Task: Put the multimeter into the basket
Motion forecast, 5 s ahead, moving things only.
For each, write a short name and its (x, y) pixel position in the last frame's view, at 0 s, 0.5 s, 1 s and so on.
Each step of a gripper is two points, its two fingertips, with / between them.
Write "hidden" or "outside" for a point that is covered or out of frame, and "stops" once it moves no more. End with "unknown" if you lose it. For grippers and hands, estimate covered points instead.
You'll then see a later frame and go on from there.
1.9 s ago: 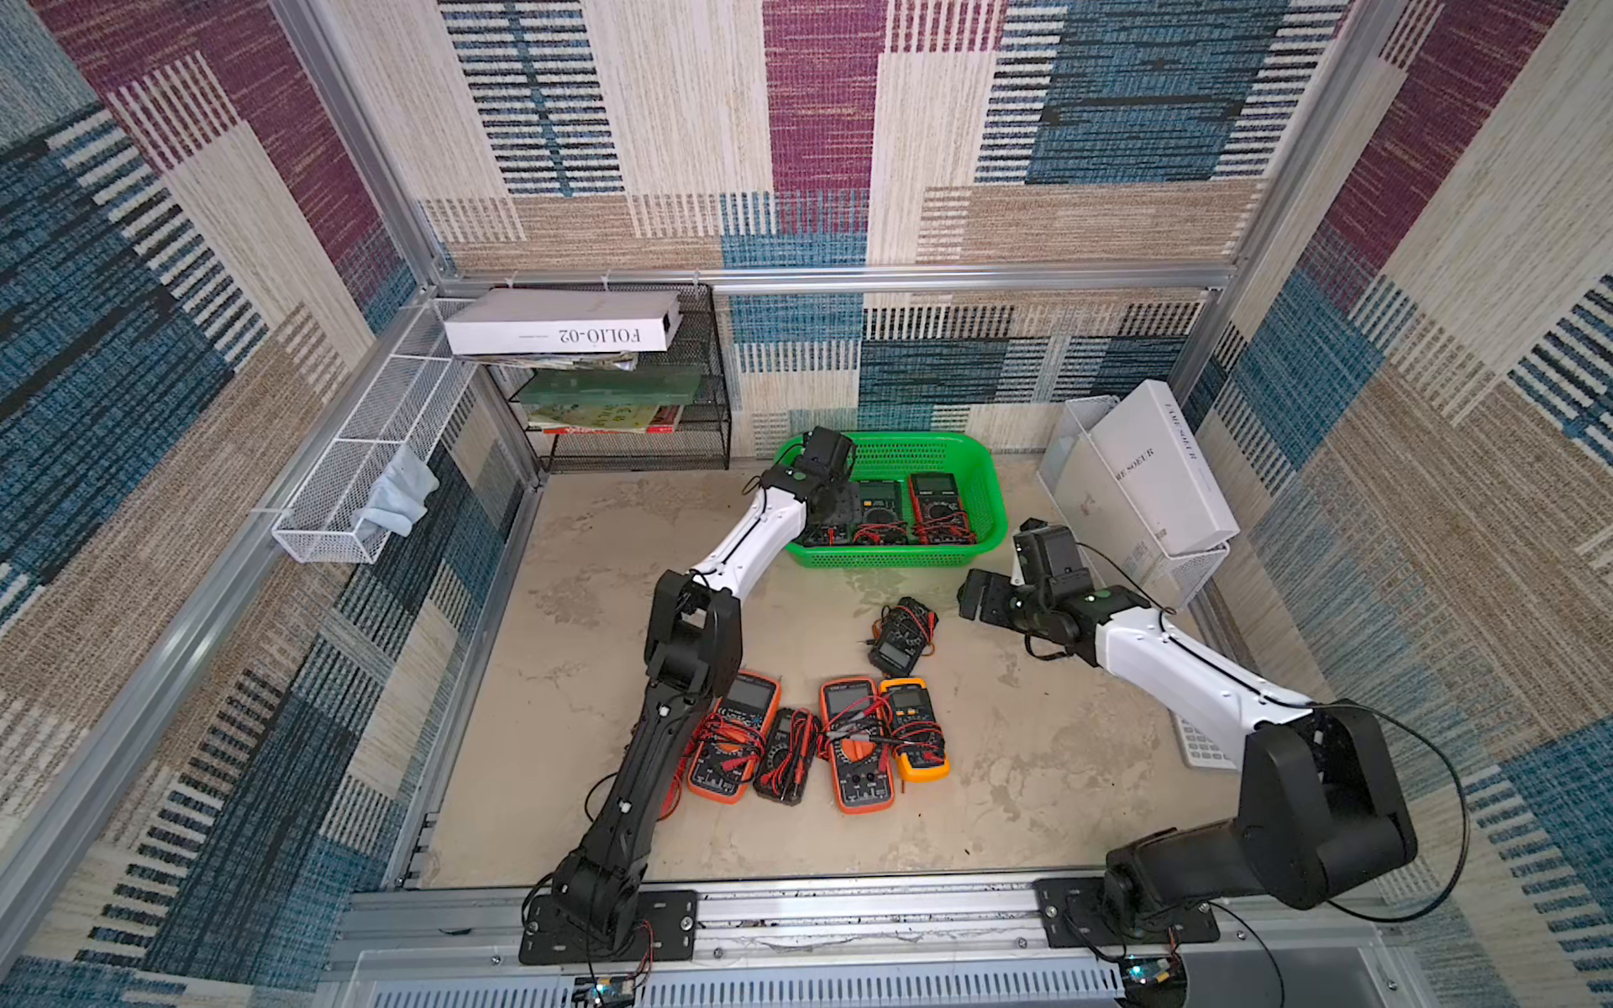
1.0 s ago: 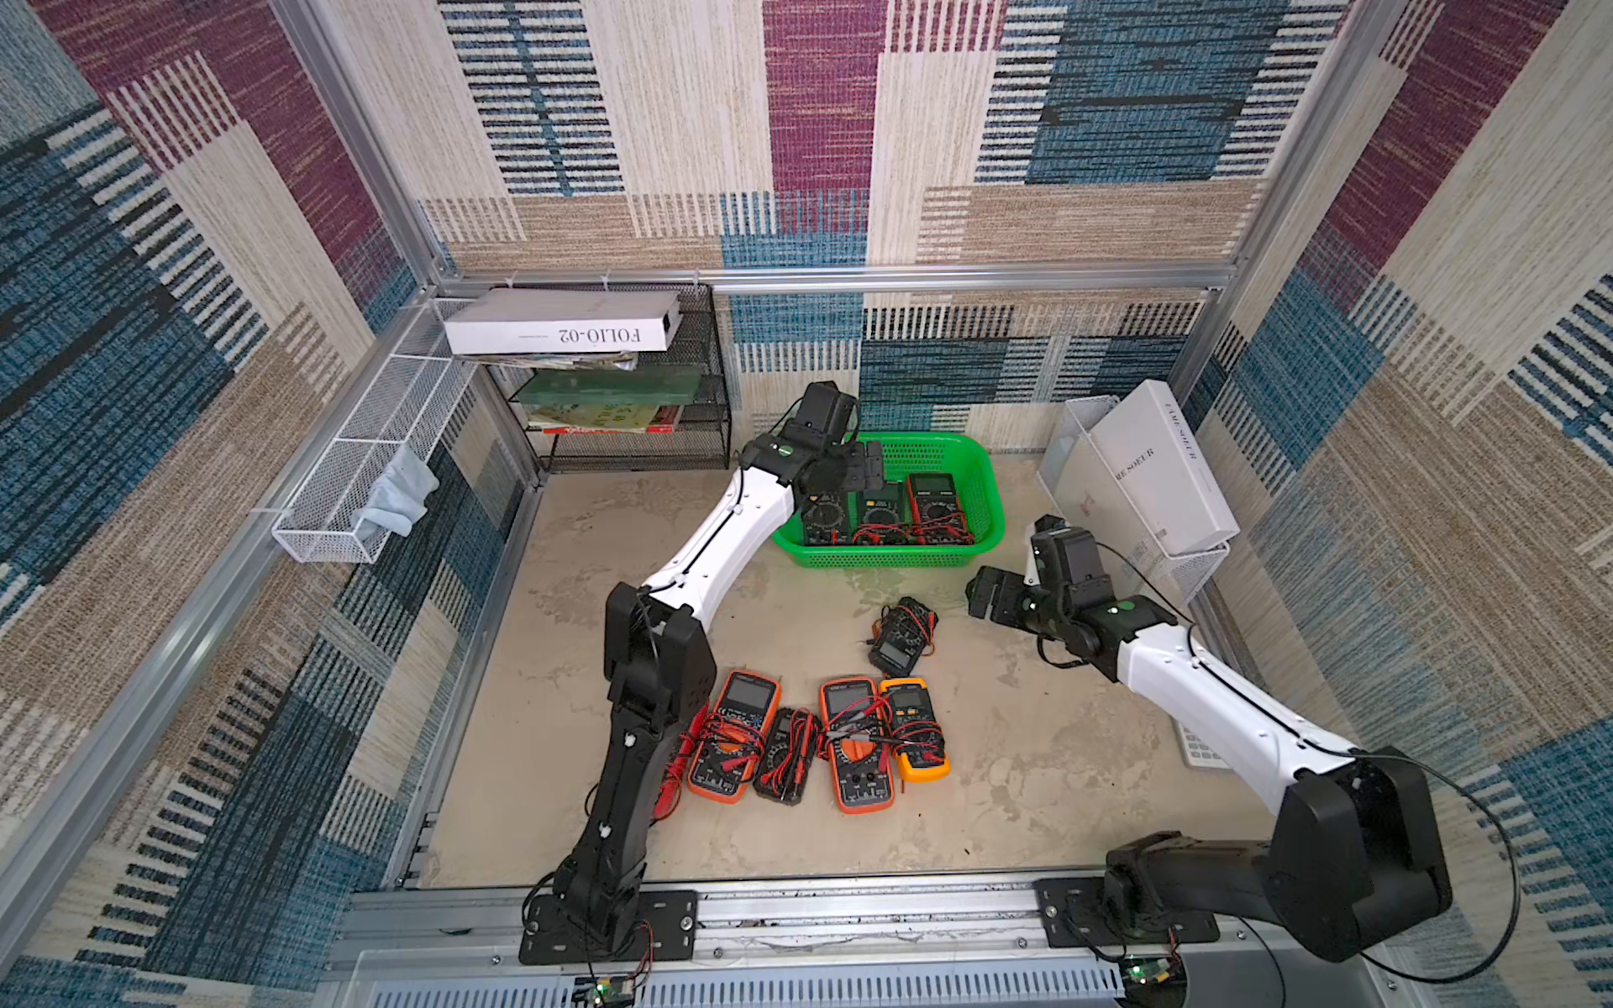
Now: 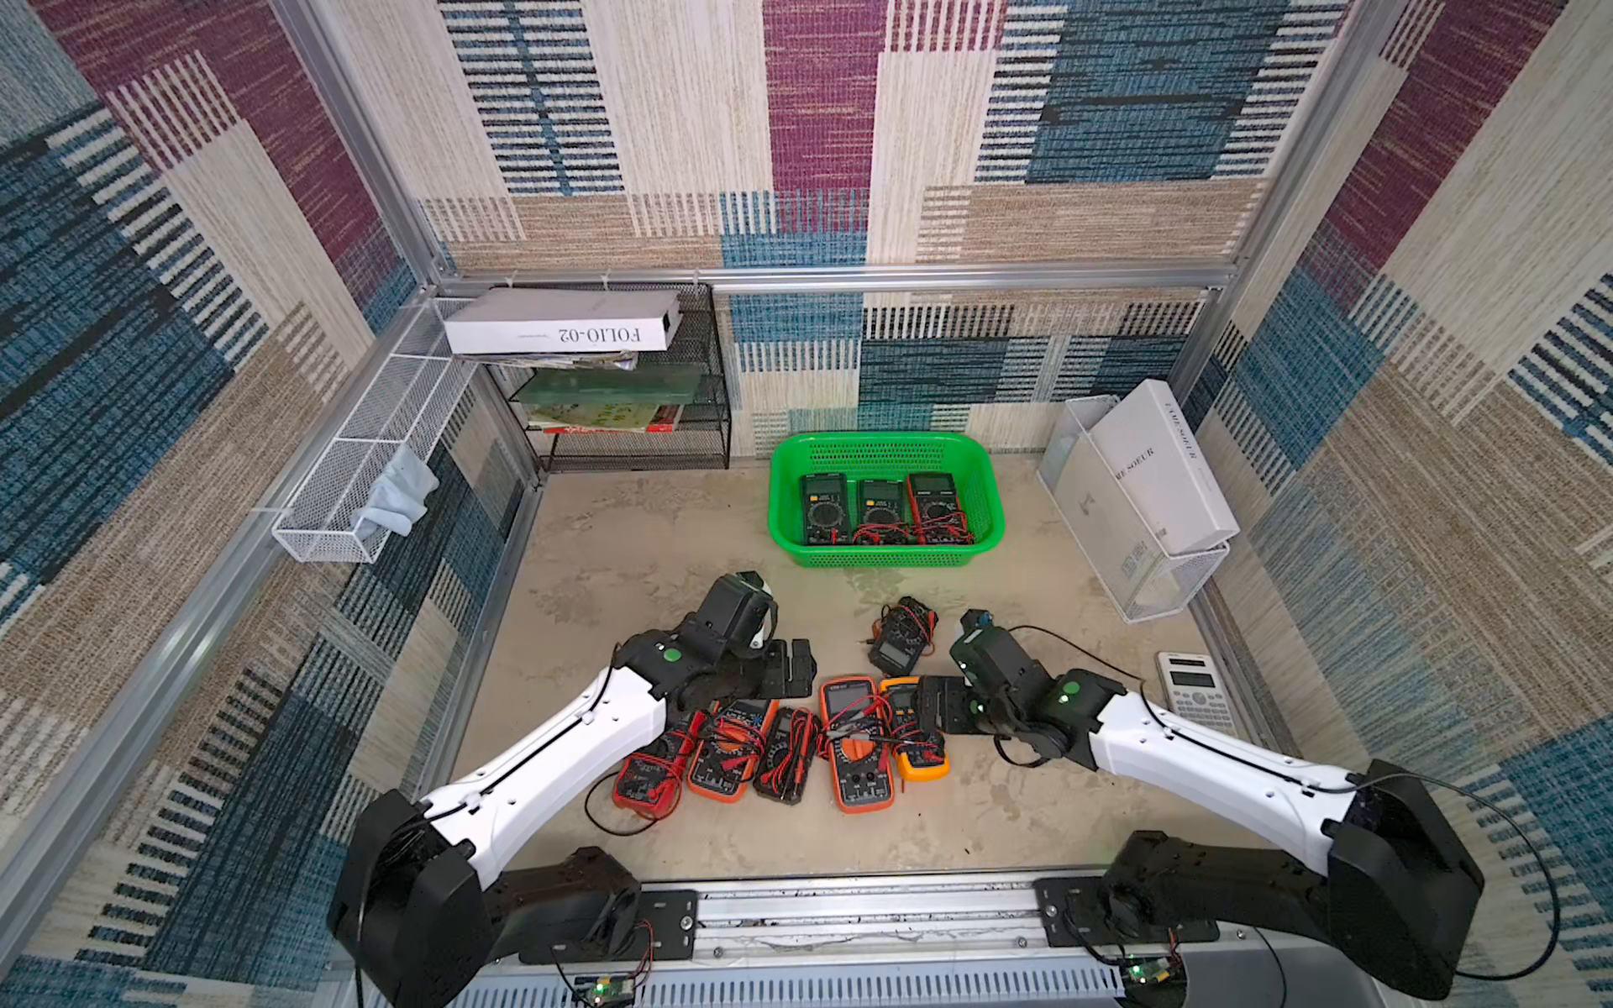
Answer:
orange-red multimeter with wrapped leads: (733, 733) (733, 733) (733, 733) (734, 732) (737, 721) (750, 671) (787, 571) (829, 505) (828, 496) (818, 502) (815, 506)
robot's left gripper: (749, 674)/(814, 670) (718, 699)/(785, 696) (709, 712)/(776, 714) (710, 710)/(776, 713) (718, 705)/(770, 704) (722, 649)/(780, 648) (769, 533)/(827, 534) (815, 457)/(869, 457) (794, 474)/(843, 470) (794, 487)/(848, 481) (791, 461)/(848, 455)
robot's right gripper: (913, 701)/(976, 703) (898, 679)/(961, 683) (891, 677)/(954, 679) (893, 675)/(956, 675) (899, 671)/(961, 673) (902, 648)/(965, 652) (912, 605)/(972, 613) (915, 596)/(973, 605) (922, 599)/(981, 608) stops

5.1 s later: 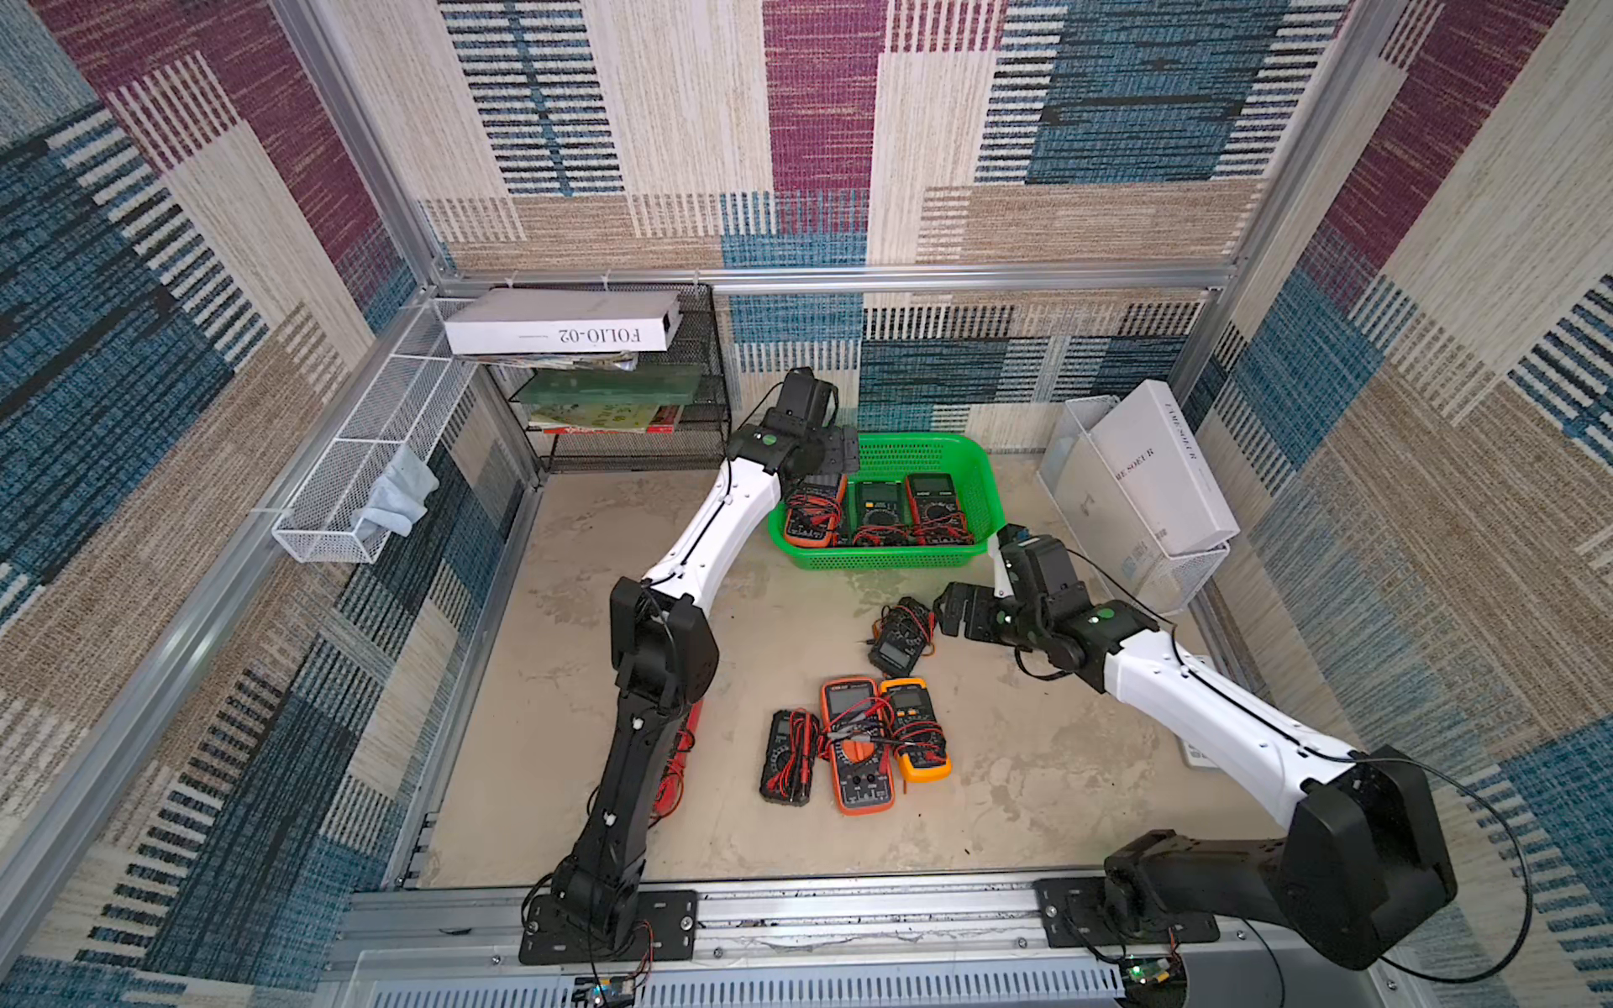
red multimeter: (660, 746) (660, 746) (660, 746) (660, 746) (664, 747) (675, 751) (674, 751) (677, 751) (680, 751) (696, 716) (735, 619)
robot's left gripper: (793, 453)/(852, 448) (779, 529)/(843, 528) (703, 638)/(771, 632) (630, 712)/(699, 689) (621, 742)/(688, 711) (645, 747)/(708, 716) (645, 749)/(710, 720) (648, 755)/(713, 730) (656, 758)/(710, 736) (673, 727)/(728, 703) (710, 621)/(766, 603)
robot's right gripper: (936, 604)/(995, 615) (938, 618)/(996, 629) (925, 635)/(984, 644) (917, 638)/(975, 645) (918, 637)/(976, 644) (918, 637)/(975, 644) (916, 638)/(974, 644) (916, 638)/(974, 644) (916, 634)/(973, 640) (906, 625)/(963, 631) (924, 598)/(982, 608)

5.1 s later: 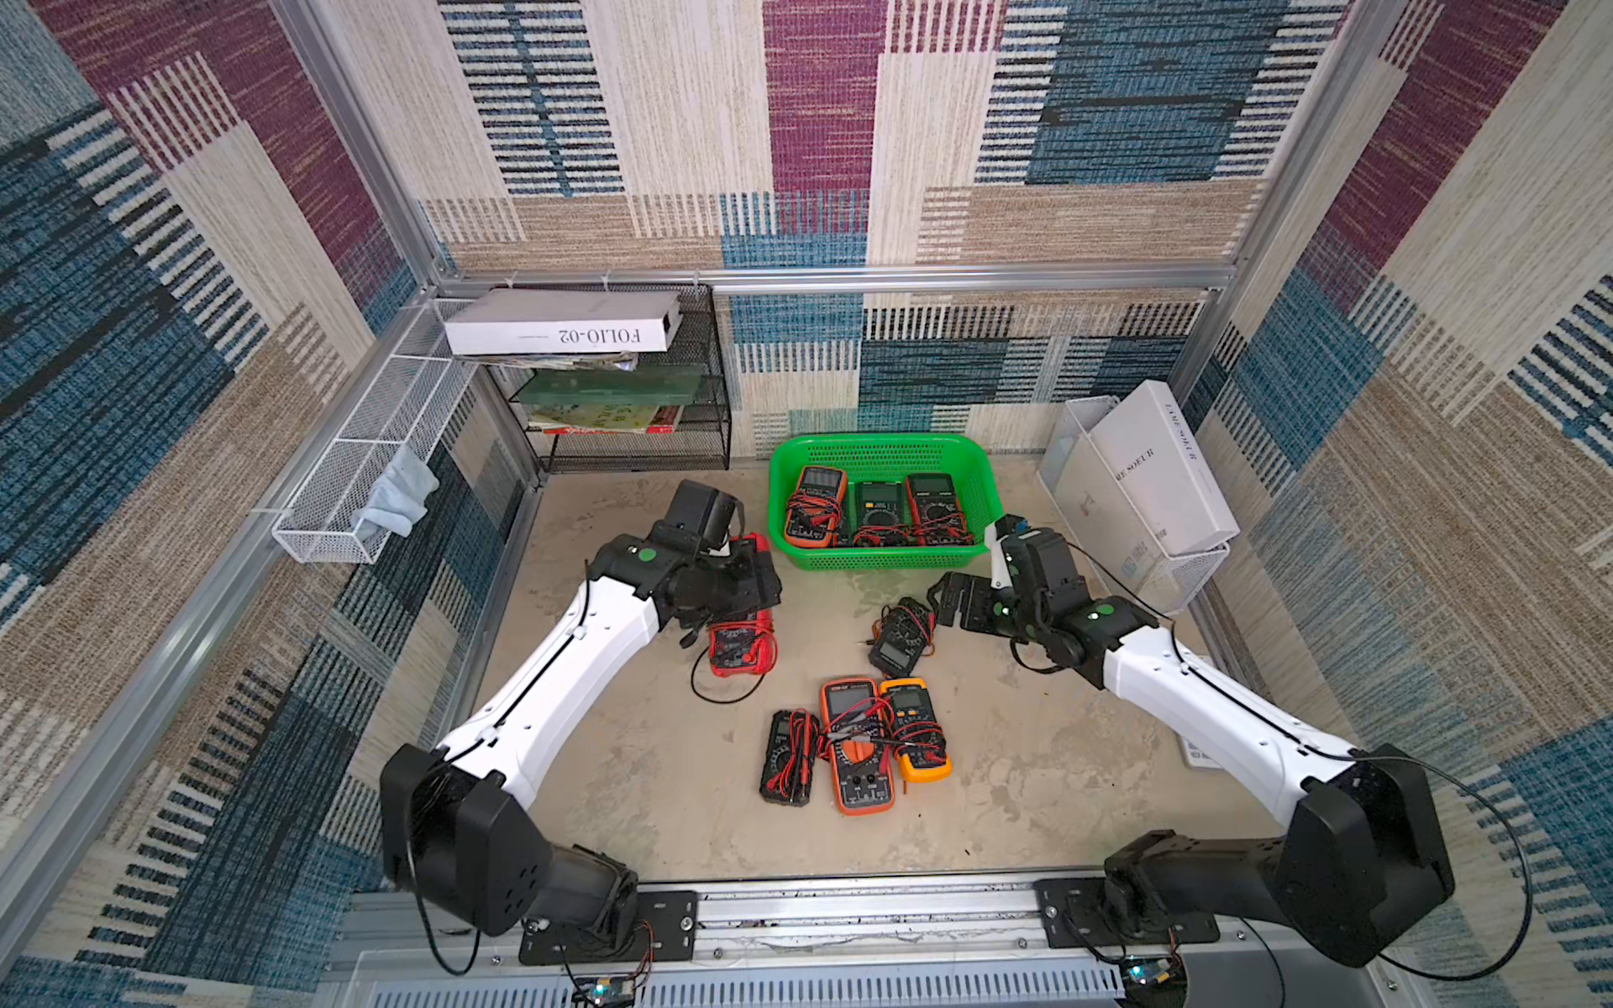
red multimeter: (741, 605) (847, 507) (882, 482) (881, 495) stops
robot's left gripper: (722, 605)/(779, 588) (830, 498)/(884, 491) (868, 472)/(918, 467) (865, 488)/(912, 485) (854, 495)/(908, 491) (848, 480)/(904, 475) (836, 486)/(898, 484) (794, 594)/(859, 593) (745, 668)/(811, 662) (731, 666)/(797, 658) (729, 662)/(793, 651)
robot's right gripper: (929, 594)/(986, 605) (951, 585)/(1007, 601) (958, 595)/(1014, 612) (959, 605)/(1016, 622) (960, 604)/(1016, 621) (963, 602)/(1020, 618) (955, 611)/(1012, 627) (933, 649)/(991, 660) (910, 642)/(969, 654) (881, 621)/(939, 637) (872, 624)/(926, 638)

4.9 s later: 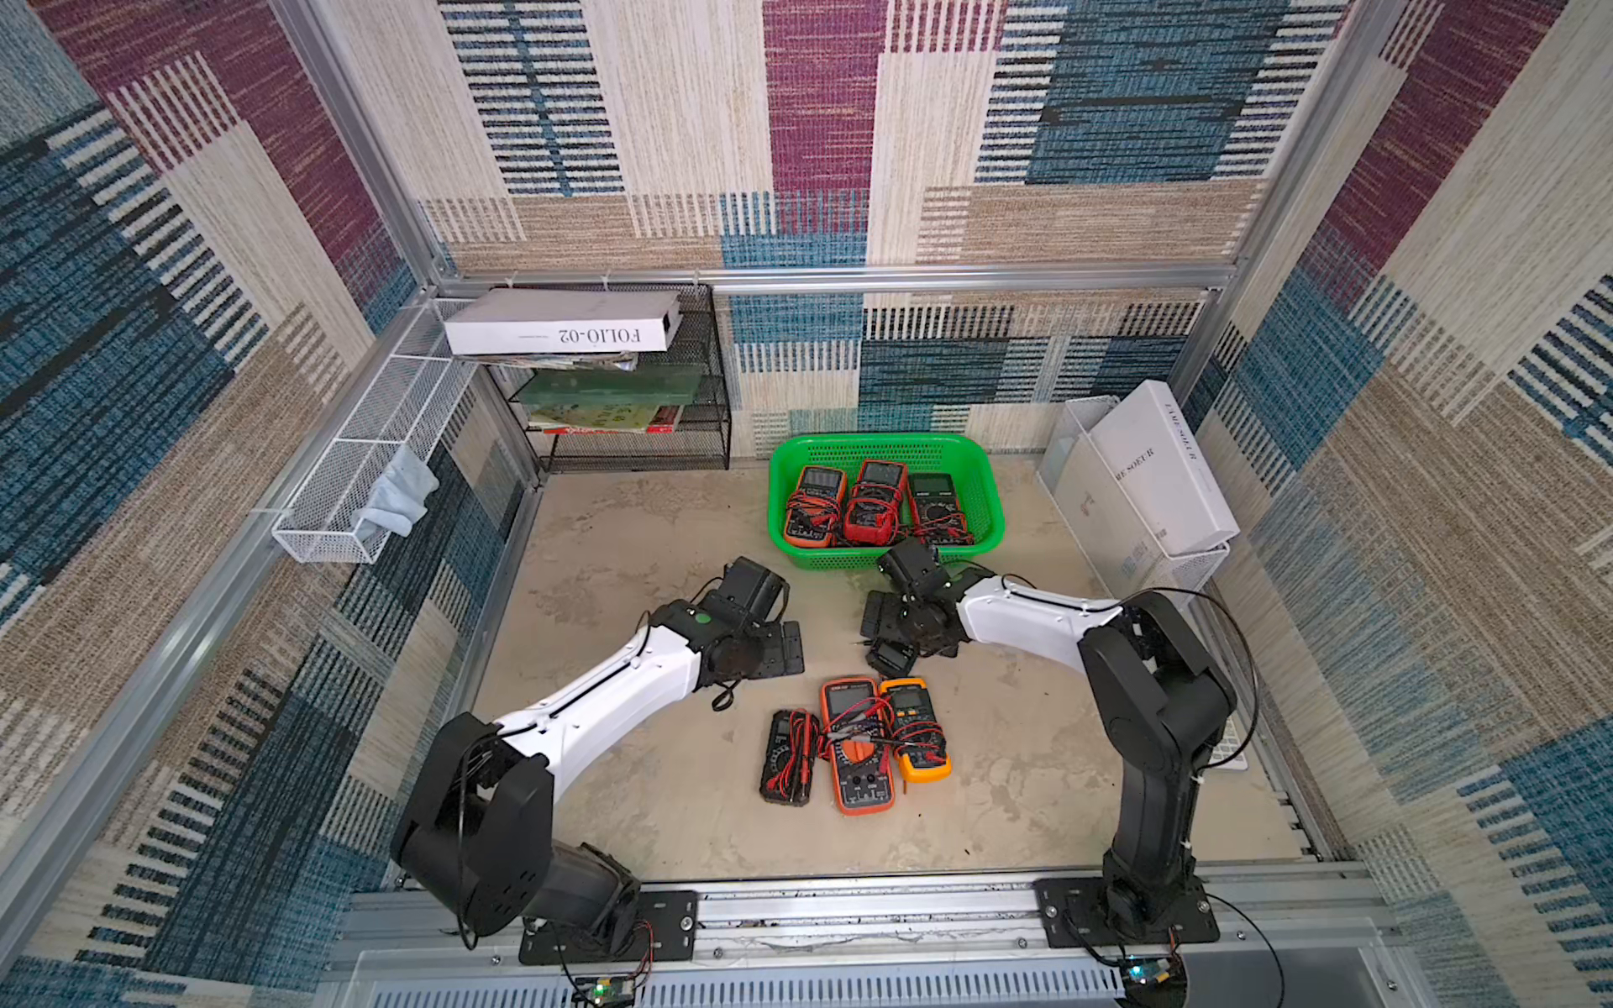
small black multimeter with bundled leads: (900, 638) (917, 623) (955, 567) (960, 511) (948, 504) stops
robot's right gripper: (869, 623)/(927, 638) (889, 624)/(932, 636) (928, 552)/(974, 567) (947, 477)/(990, 490) (927, 483)/(968, 489) (918, 487)/(973, 493) (916, 515)/(977, 519) (918, 658)/(982, 661) (900, 708)/(964, 710) (890, 719)/(954, 720) (898, 721)/(945, 721)

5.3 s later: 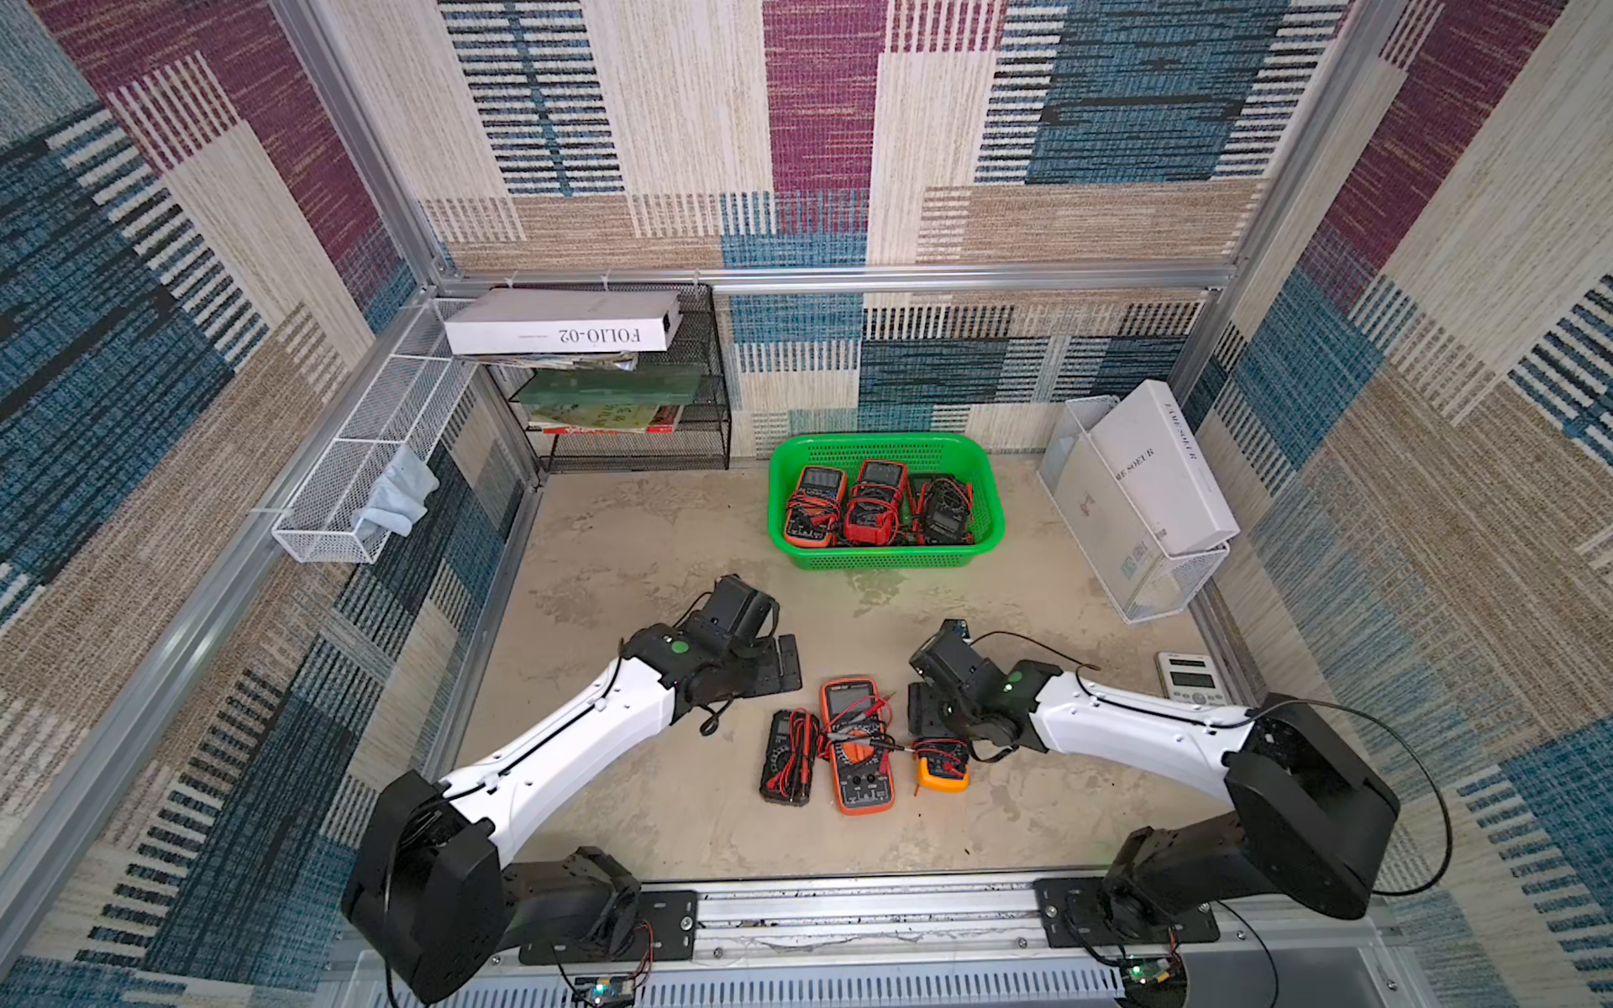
yellow multimeter: (940, 738) (964, 680) (974, 579) (979, 497) stops
robot's left gripper: (730, 679)/(795, 667) (735, 657)/(801, 646) (745, 610)/(813, 608) (755, 601)/(822, 602) (757, 609)/(824, 610) (751, 621)/(818, 620) (732, 657)/(799, 651) (711, 690)/(779, 680) stops
robot's right gripper: (912, 710)/(960, 713) (948, 653)/(997, 662) (974, 541)/(1021, 553) (957, 458)/(1001, 468) (940, 463)/(982, 469) (932, 467)/(988, 473) (906, 502)/(967, 501) (880, 641)/(943, 633) (857, 726)/(922, 713) (833, 755)/(898, 737) (827, 765)/(889, 747)

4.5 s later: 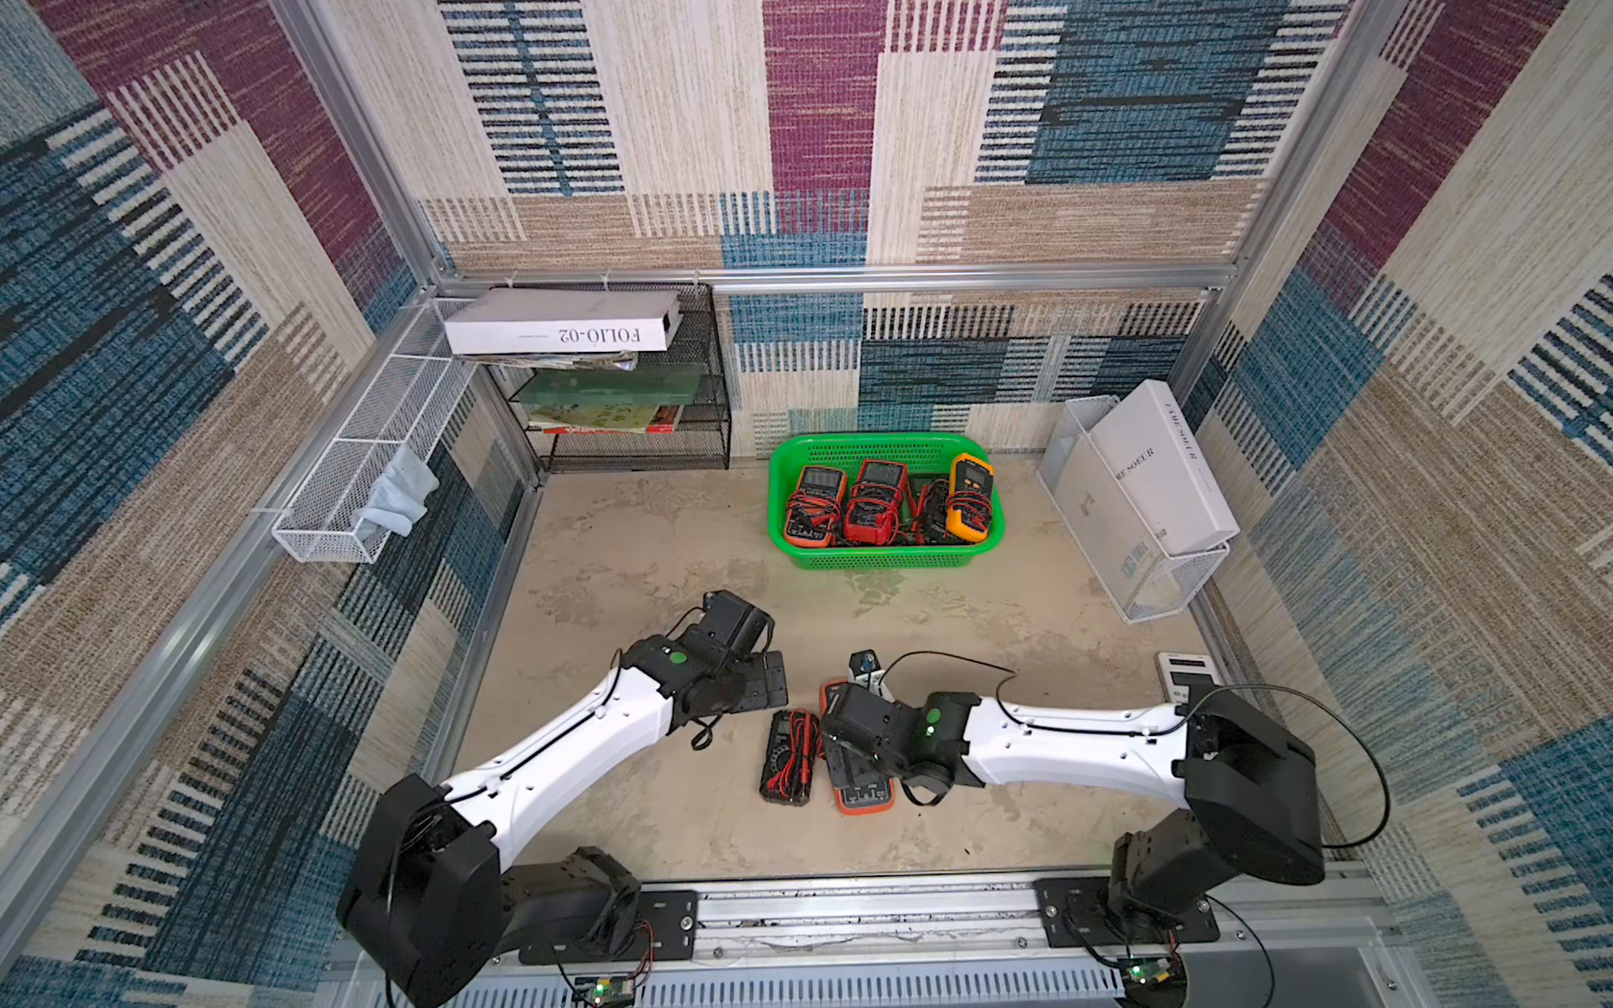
large orange multimeter with orange dial: (857, 743) (857, 748) (881, 704) (906, 595) (916, 468) (914, 468) (910, 481) stops
robot's left gripper: (710, 695)/(777, 683) (710, 694)/(777, 682) (718, 671)/(785, 659) (734, 642)/(801, 632) (738, 642)/(804, 634) (735, 644)/(802, 638) (732, 651)/(800, 645) (720, 676)/(788, 669) (713, 712)/(781, 705) (735, 738)/(804, 736) (746, 753)/(814, 753)
robot's right gripper: (833, 755)/(898, 737) (827, 765)/(889, 747) (852, 747)/(906, 734) (880, 599)/(935, 599) (887, 467)/(938, 471) (887, 471)/(934, 475) (877, 475)/(931, 481) (867, 455)/(924, 460) (851, 510)/(912, 507) (865, 618)/(926, 611) (885, 644)/(947, 641)

